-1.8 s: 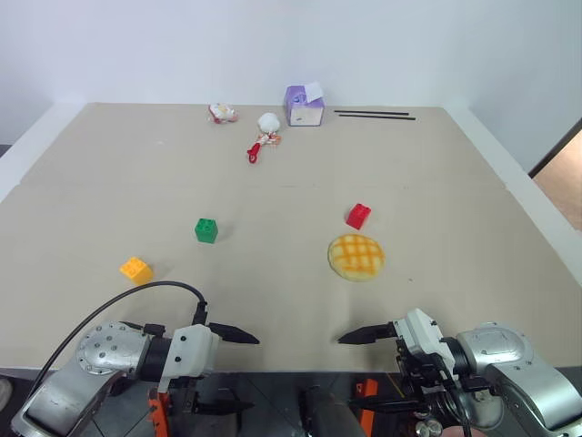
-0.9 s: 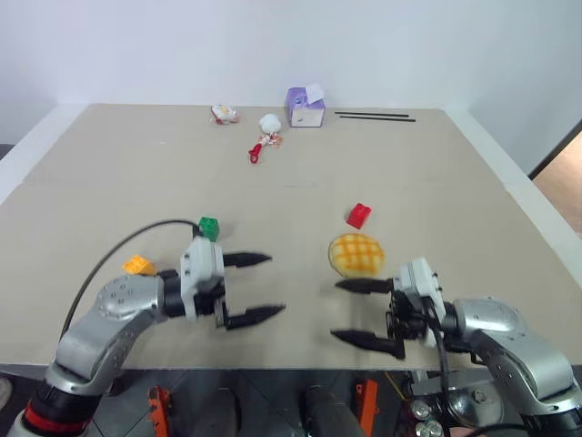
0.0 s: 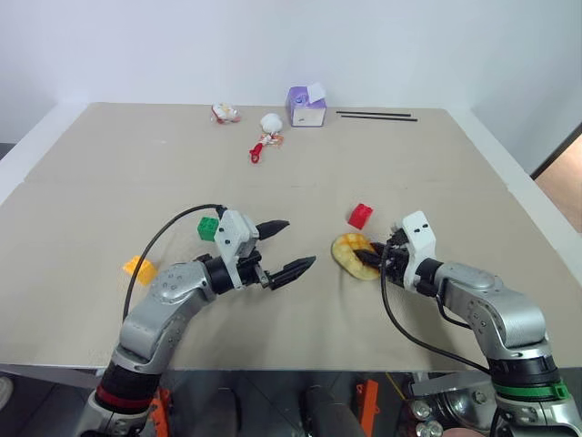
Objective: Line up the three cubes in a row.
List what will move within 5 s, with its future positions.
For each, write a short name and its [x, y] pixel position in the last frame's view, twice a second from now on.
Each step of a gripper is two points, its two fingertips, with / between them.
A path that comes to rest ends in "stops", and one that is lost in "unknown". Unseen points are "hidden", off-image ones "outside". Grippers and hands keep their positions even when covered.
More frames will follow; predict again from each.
round waffle-patterned bread: [358, 257] [448, 234] [512, 267] [507, 266] [510, 267] stops
red cube: [359, 216] [359, 216] [359, 216] [359, 216] [359, 216] [359, 216] [357, 223] [346, 264] [337, 296] stops
left gripper: [290, 223]/[316, 258] [316, 198]/[345, 234] [373, 194]/[399, 237] [351, 195]/[377, 235] [329, 193]/[355, 230] [306, 191]/[333, 224] [290, 197]/[316, 229] [278, 234]/[293, 274] [269, 264]/[276, 310] [259, 242]/[274, 283] [199, 208]/[234, 223]
right gripper: [366, 244]/[353, 251] [448, 226]/[449, 234] [509, 256]/[504, 263] [518, 239]/[485, 227] [458, 227]/[431, 227] [398, 215]/[378, 227] [358, 218]/[346, 234] [345, 255]/[339, 276] [336, 283]/[333, 309] [325, 275]/[329, 314] [305, 206]/[298, 245]

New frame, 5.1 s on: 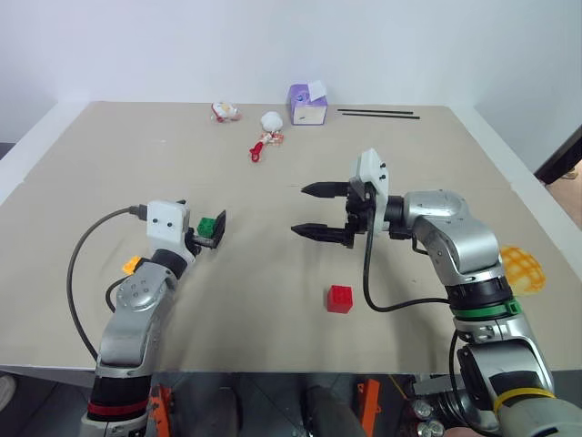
green cube: [207, 229] [207, 229] [216, 231] [254, 244] [273, 276] [285, 298] stops
left gripper: [185, 201]/[225, 209] [192, 221]/[231, 227] [203, 221]/[234, 225] [251, 233]/[271, 247] [279, 265]/[289, 284] [292, 280]/[297, 302] [267, 243]/[283, 266] [241, 205]/[269, 230] [178, 210]/[211, 231] [126, 237]/[156, 257] [138, 254]/[163, 276]
right gripper: [301, 189]/[291, 228] [296, 188]/[285, 225] [299, 192]/[289, 231] [315, 220]/[311, 263] [327, 241]/[324, 288] [333, 250]/[330, 299] [328, 237]/[323, 285] [322, 224]/[316, 271] [302, 222]/[298, 268] [279, 228]/[277, 275] [282, 226]/[280, 274]

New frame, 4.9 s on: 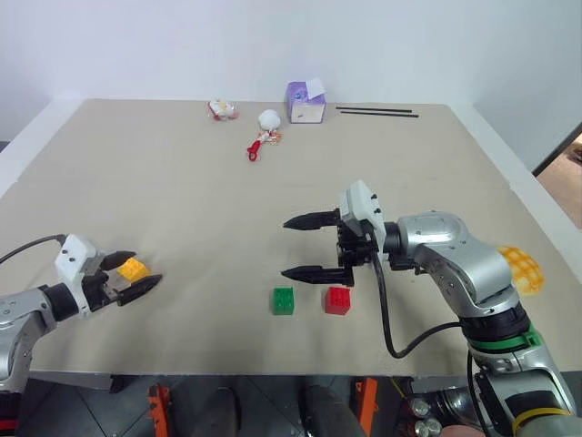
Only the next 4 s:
yellow cube: [137, 270] [135, 272] [169, 265] [206, 273] [232, 295] [236, 301] [238, 307] stops
left gripper: [136, 253]/[163, 276] [142, 258]/[166, 278] [182, 254]/[196, 272] [225, 267]/[229, 285] [253, 290]/[252, 311] [255, 296]/[254, 319] [258, 292]/[256, 325] [236, 239]/[249, 268] [201, 178]/[235, 186]
right gripper: [283, 225]/[280, 273] [281, 229]/[280, 278] [299, 233]/[299, 283] [313, 239]/[311, 289] [318, 243]/[313, 293] [320, 242]/[315, 292] [320, 239]/[315, 288] [342, 220]/[326, 254] [374, 194]/[342, 206]

